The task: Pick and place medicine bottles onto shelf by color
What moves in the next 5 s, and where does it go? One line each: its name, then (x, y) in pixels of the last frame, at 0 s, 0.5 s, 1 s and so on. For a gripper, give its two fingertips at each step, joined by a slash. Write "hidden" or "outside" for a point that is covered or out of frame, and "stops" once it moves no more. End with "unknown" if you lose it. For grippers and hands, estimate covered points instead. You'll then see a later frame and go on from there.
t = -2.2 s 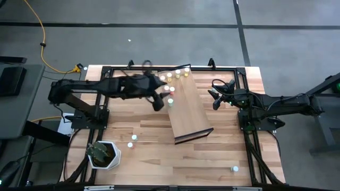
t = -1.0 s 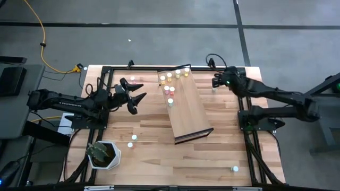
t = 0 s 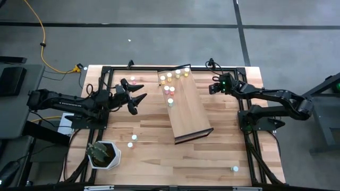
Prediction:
robot's right gripper: (213, 85)/(218, 84) (213, 85)/(218, 84) (212, 86)/(216, 85) (213, 87)/(216, 86) (213, 79)/(216, 78) (192, 94)/(194, 91) (177, 104)/(179, 100) (175, 105)/(176, 101) (175, 103)/(176, 100) stops

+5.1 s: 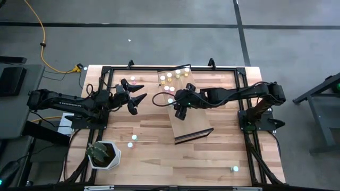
pink medicine bottle: (133, 81) (133, 81) (133, 81) (133, 81) (133, 81) hidden hidden hidden hidden (143, 77) (155, 79)
robot's left gripper: (144, 86)/(147, 94) (144, 86)/(147, 94) (145, 86)/(147, 94) (145, 86)/(147, 94) (130, 79)/(136, 82) (129, 76)/(135, 77) (131, 77)/(136, 77) (131, 78)/(136, 78) (133, 78)/(136, 78) (141, 74)/(144, 75) (155, 74)/(157, 77)
robot's right gripper: (173, 105)/(176, 98) (178, 101)/(181, 93) (196, 103)/(198, 95) (199, 104)/(201, 95) stops

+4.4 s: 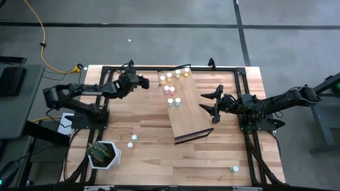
pink medicine bottle: (140, 76) (153, 79) (171, 83) (182, 89) (180, 91) stops
robot's left gripper: (139, 76)/(143, 76) (150, 72)/(153, 74) (174, 79)/(177, 83) (184, 86)/(186, 90) (181, 88)/(182, 92) (180, 89)/(182, 93) (180, 90)/(181, 94) (180, 89)/(182, 94) (180, 87)/(182, 93) (180, 84)/(183, 91) (171, 72)/(175, 81)

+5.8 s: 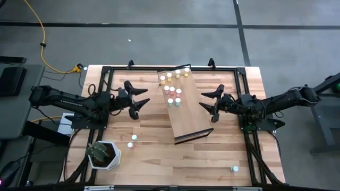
green medicine bottle: (134, 138) hidden hidden hidden hidden hidden hidden hidden (159, 119) hidden hidden
robot's left gripper: (148, 90)/(150, 99) (151, 103)/(153, 112) (139, 133)/(137, 141) (136, 132)/(135, 140) (136, 133)/(135, 141) (136, 133)/(135, 141) (135, 134)/(134, 139) (136, 135)/(135, 140) (153, 121)/(153, 126) (161, 103)/(160, 107) (162, 99)/(162, 103)

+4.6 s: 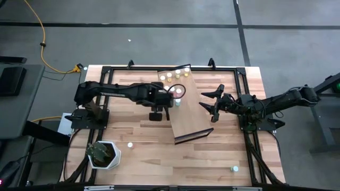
robot's left gripper: (161, 101)/(161, 105) (162, 99)/(162, 103) (165, 98)/(164, 103) (167, 100)/(167, 105) (167, 100)/(167, 104) (168, 102)/(168, 106) (169, 100)/(168, 105) stops

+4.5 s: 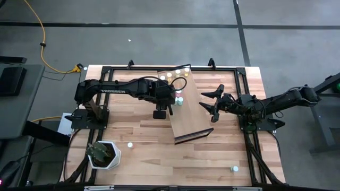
robot's left gripper: (168, 100)/(167, 104) (168, 99)/(167, 105) (164, 95)/(164, 102) (160, 90)/(161, 97) (157, 90)/(158, 98) (152, 99)/(151, 107) stops
robot's right gripper: (199, 102)/(201, 94) (199, 102)/(201, 94) (199, 102)/(201, 94) (199, 103)/(200, 95) (199, 103)/(200, 95) (199, 103)/(200, 95) (198, 103)/(200, 95) (206, 130)/(207, 122) (234, 158)/(240, 152) (232, 164)/(238, 159) (232, 168)/(238, 164)

